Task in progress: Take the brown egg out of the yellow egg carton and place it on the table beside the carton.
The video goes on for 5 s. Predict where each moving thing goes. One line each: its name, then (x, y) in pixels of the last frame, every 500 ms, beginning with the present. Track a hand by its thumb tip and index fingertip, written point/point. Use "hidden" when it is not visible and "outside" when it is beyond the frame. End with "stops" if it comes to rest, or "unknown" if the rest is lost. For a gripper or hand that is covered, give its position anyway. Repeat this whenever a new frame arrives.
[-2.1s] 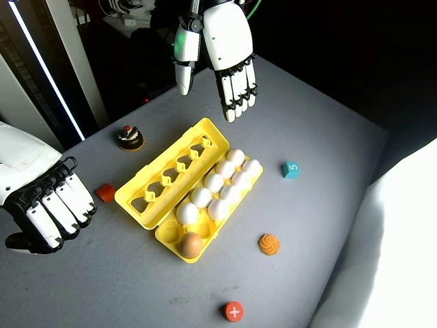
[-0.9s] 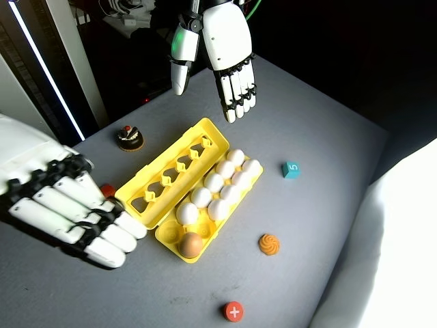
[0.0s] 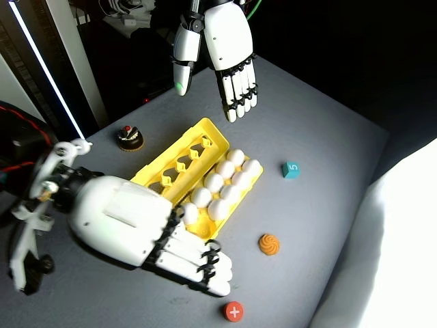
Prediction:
left robot hand: (169, 239)/(229, 262) (189, 245)/(249, 270) (195, 246)/(257, 267) (194, 243)/(256, 263) (195, 243)/(259, 266) (196, 242)/(261, 265) (197, 241)/(263, 262) (198, 241)/(264, 260) (198, 241)/(265, 260) (199, 241)/(266, 260) (200, 240)/(268, 258)

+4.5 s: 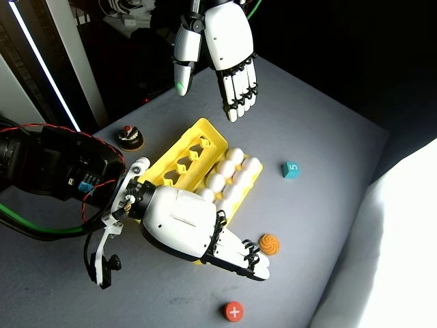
left robot hand: (199, 241)/(266, 260) (200, 240)/(268, 258) (202, 239)/(271, 255) (201, 239)/(270, 257) (199, 240)/(267, 259) (198, 240)/(265, 260) (199, 238)/(268, 254) (199, 238)/(268, 253) (198, 244)/(268, 263) (196, 251)/(268, 276) (191, 255)/(262, 278)

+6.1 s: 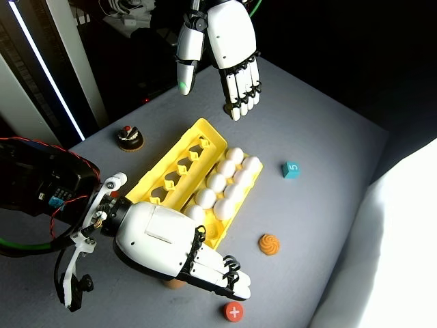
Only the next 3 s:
left robot hand: (178, 262)/(247, 279) (176, 263)/(246, 283) (175, 264)/(245, 284) (172, 261)/(241, 284) (155, 258)/(229, 282) (107, 233)/(183, 257) (66, 209)/(138, 231)

